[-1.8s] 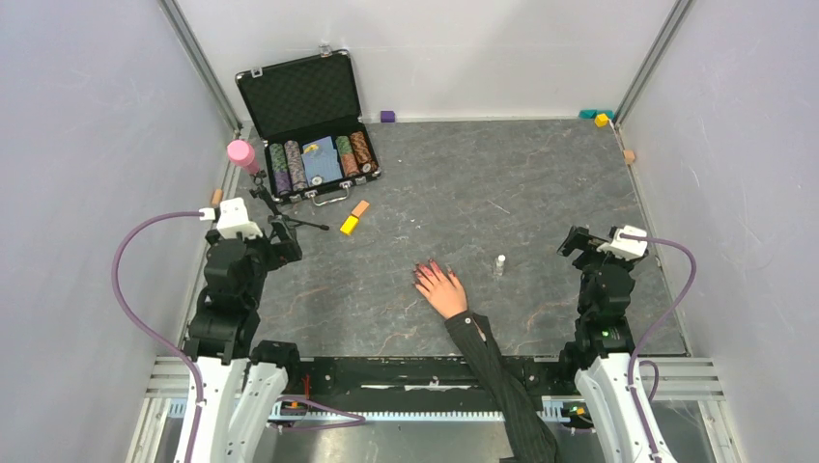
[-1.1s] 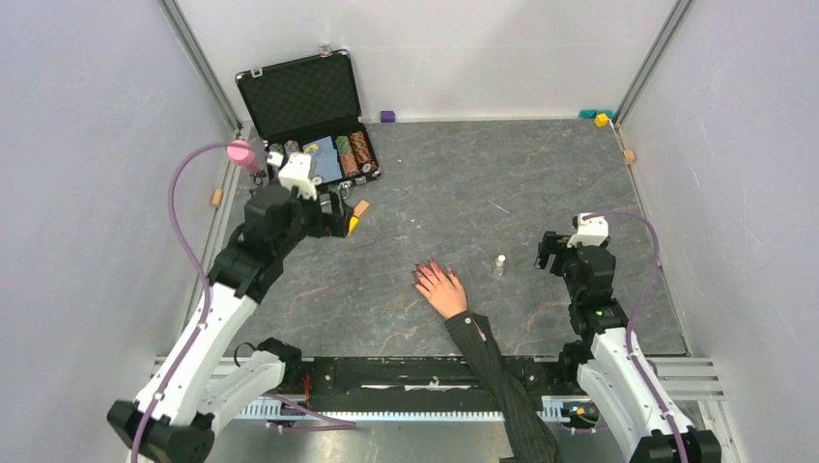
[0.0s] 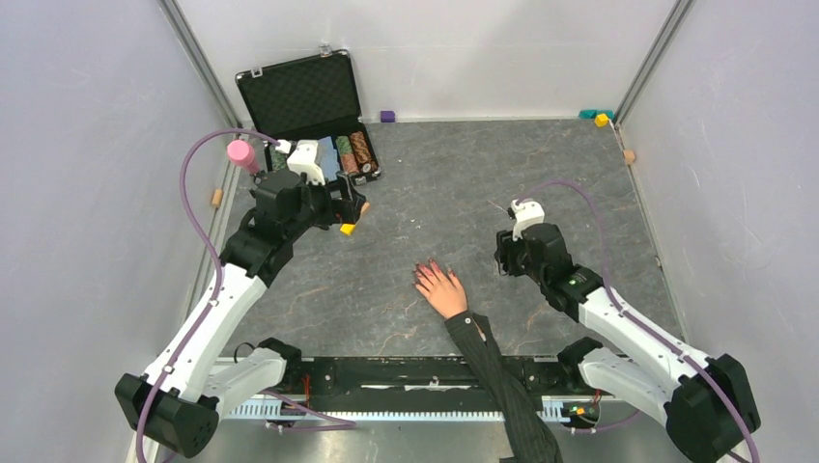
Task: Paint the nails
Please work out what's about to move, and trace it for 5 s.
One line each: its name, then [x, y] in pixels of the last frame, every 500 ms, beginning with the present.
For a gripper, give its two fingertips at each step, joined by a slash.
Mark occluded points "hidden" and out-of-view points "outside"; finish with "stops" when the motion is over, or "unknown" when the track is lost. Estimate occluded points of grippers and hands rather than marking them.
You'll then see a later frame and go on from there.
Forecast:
clear nail polish bottle with white cap: [499, 266] [499, 266] hidden [493, 237] [488, 211] [465, 192] [456, 191] [457, 190] [470, 182] [470, 190] [453, 204]
robot's left gripper: [328, 194]/[364, 197] [331, 196]/[365, 196] [329, 201]/[362, 194] [352, 187]/[383, 185] [355, 195]/[387, 197] [354, 196]/[386, 199] [355, 189]/[386, 189] [359, 186]/[390, 184] [386, 186]/[416, 184] [411, 191]/[436, 197] [417, 195]/[430, 219]
robot's right gripper: [495, 254]/[513, 249] [495, 262]/[508, 258] [500, 261]/[503, 260] [506, 262]/[506, 262] [498, 248]/[509, 243] [484, 236]/[502, 226] [478, 230]/[493, 219] [486, 228]/[486, 228] [488, 216]/[488, 216] [468, 196]/[468, 196] [453, 190]/[453, 190]

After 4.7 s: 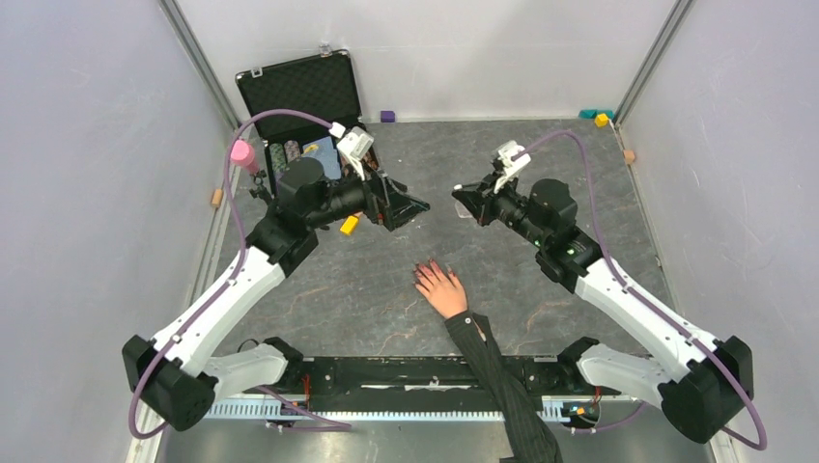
clear nail polish bottle with white cap: [461, 202] [445, 206] [429, 210] [426, 210] [426, 210] [413, 211] [404, 214] [404, 217] [406, 220] stops
robot's left gripper: [408, 188]/[429, 205] [422, 199]/[431, 220] [430, 200]/[433, 219] [437, 215]/[436, 228] [437, 217]/[437, 223] [423, 219]/[427, 223] [407, 226]/[413, 230] [410, 229]/[416, 233] [410, 230]/[416, 233] [412, 232]/[418, 236] [417, 235]/[420, 241]
robot's right gripper: [457, 189]/[457, 189] [446, 187]/[446, 187] [425, 194]/[425, 194] [422, 192]/[422, 192] [421, 193]/[421, 193] [417, 203]/[445, 181] [418, 205]/[444, 189] [408, 199]/[424, 190] [402, 208]/[414, 201] [403, 206]/[403, 206] [400, 212]/[400, 212]

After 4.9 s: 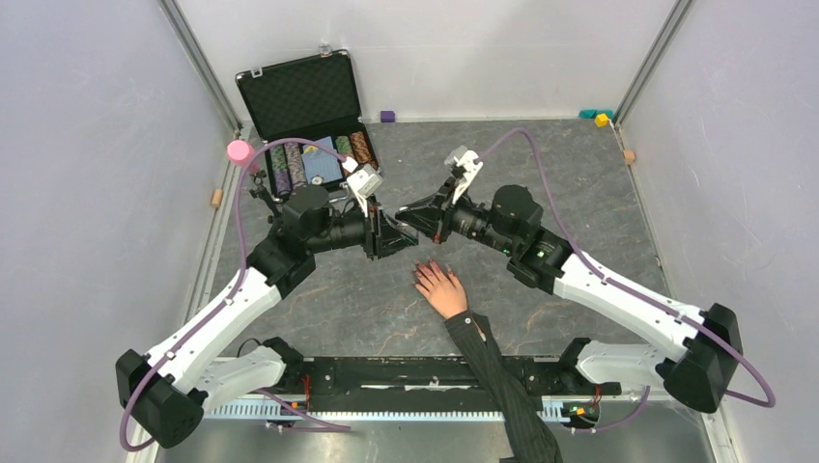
clear nail polish bottle with white cap: [406, 225] [410, 234] [415, 243] [420, 238] [415, 229] [408, 226] [405, 225] [398, 222] [390, 218] stops
robot's left gripper: [415, 235]/[419, 240] [420, 249]/[420, 257] [420, 237]/[417, 271] [419, 231]/[418, 264] [420, 225]/[419, 255] [420, 229]/[419, 250] [420, 233]/[420, 244] [418, 234]/[419, 241] [397, 224]/[402, 230] stops
robot's right gripper: [400, 210]/[400, 210] [398, 228]/[398, 228] [401, 233]/[401, 233] [419, 217]/[419, 217] [413, 212]/[413, 212] [405, 210]/[405, 210] [401, 208]/[401, 208] [395, 215]/[411, 193] [400, 197]/[433, 175] [378, 204]/[401, 186] [377, 204]/[393, 192]

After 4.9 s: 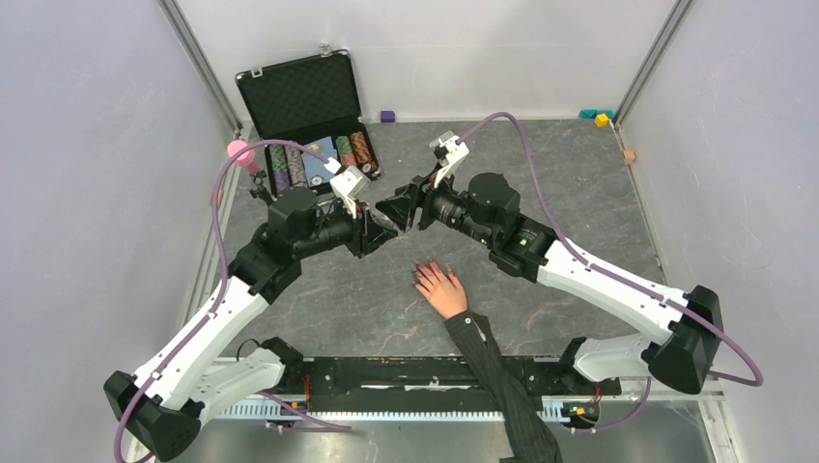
clear nail polish bottle with white cap: [384, 221] [384, 220] [386, 219] [392, 222] [398, 230] [399, 230] [403, 208] [405, 199] [404, 203] stops
robot's left gripper: [392, 226]/[398, 231] [392, 226]/[398, 231] [393, 226]/[399, 232] [405, 229]/[408, 236] [414, 246]/[413, 255] [416, 244]/[415, 253] [416, 215]/[418, 222] [419, 207]/[423, 213] [415, 210]/[420, 215] stops
robot's right gripper: [378, 203]/[394, 191] [376, 206]/[385, 199] [383, 200]/[383, 200] [387, 202]/[387, 201] [392, 219]/[392, 218] [394, 222]/[394, 211] [411, 200]/[423, 166] [422, 180]/[438, 163] [396, 189]/[410, 177] [393, 189]/[405, 180] [396, 185]/[400, 183]

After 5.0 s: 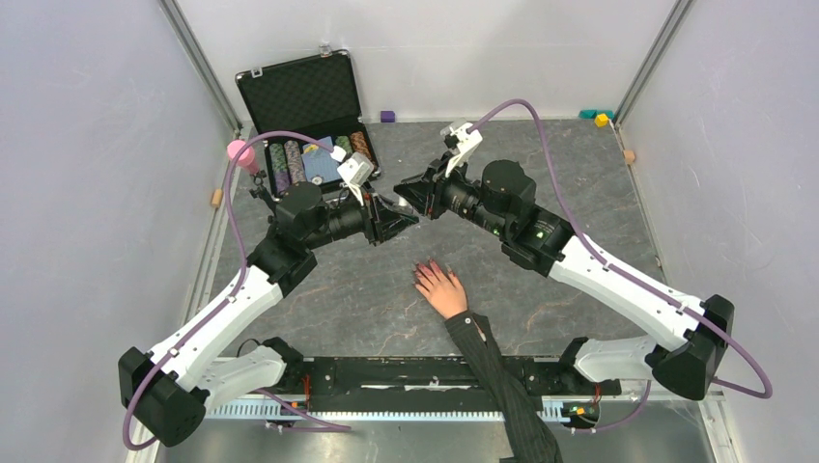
clear nail polish bottle with white cap: [402, 206] [402, 207] [403, 215] [404, 218] [399, 206] [399, 206] [400, 207] [401, 209] [403, 217] [406, 232] [412, 228]
robot's left gripper: [414, 212]/[419, 217] [414, 214]/[418, 219] [420, 223]/[422, 230] [420, 225]/[422, 233] [411, 213]/[416, 218] [411, 213]/[416, 218] [411, 213]/[416, 218] [412, 214]/[416, 219] [420, 225]/[423, 232] [421, 241]/[420, 251] [424, 228]/[420, 264]
robot's right gripper: [397, 185]/[400, 183] [395, 187]/[398, 185] [393, 199]/[394, 195] [397, 212]/[408, 185] [404, 187]/[423, 169] [396, 192]/[411, 181] [390, 194]/[401, 186] [398, 192]/[398, 192] [400, 202]/[400, 202] [398, 219]/[398, 219] [409, 217]/[409, 217]

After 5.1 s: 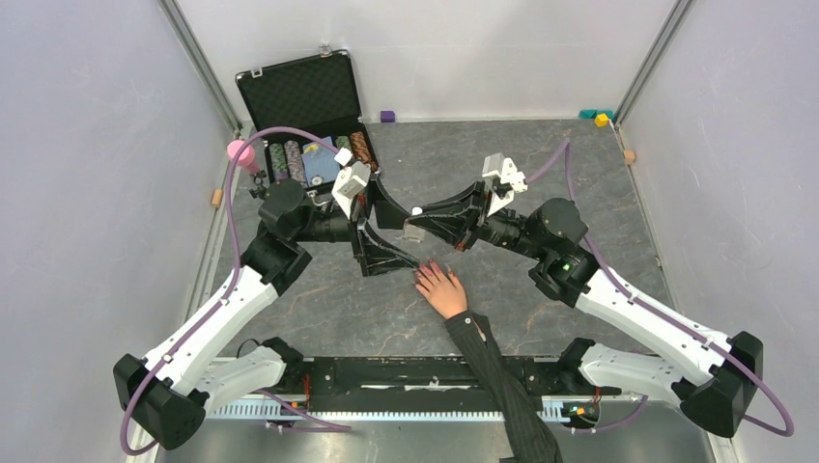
clear nail polish bottle with white cap: [415, 225] [412, 224] [409, 224] [408, 222] [405, 218] [402, 213] [402, 213] [403, 213] [403, 215] [403, 218] [403, 244]
robot's left gripper: [423, 227]/[420, 262] [423, 232]/[422, 251] [423, 231]/[423, 244] [423, 231]/[423, 240] [417, 221]/[419, 229] [414, 218]/[417, 225] [414, 219]/[417, 226] [413, 219]/[416, 225] [412, 218]/[416, 225] [416, 224]/[418, 231] [417, 251]/[415, 260]
robot's right gripper: [411, 211]/[411, 211] [409, 208]/[409, 208] [406, 209]/[406, 209] [406, 209]/[406, 209] [404, 209]/[420, 184] [406, 175]/[426, 158] [398, 187]/[414, 174] [394, 193]/[406, 183] [393, 196]/[398, 191] [394, 198]/[394, 197] [392, 227]/[392, 224]

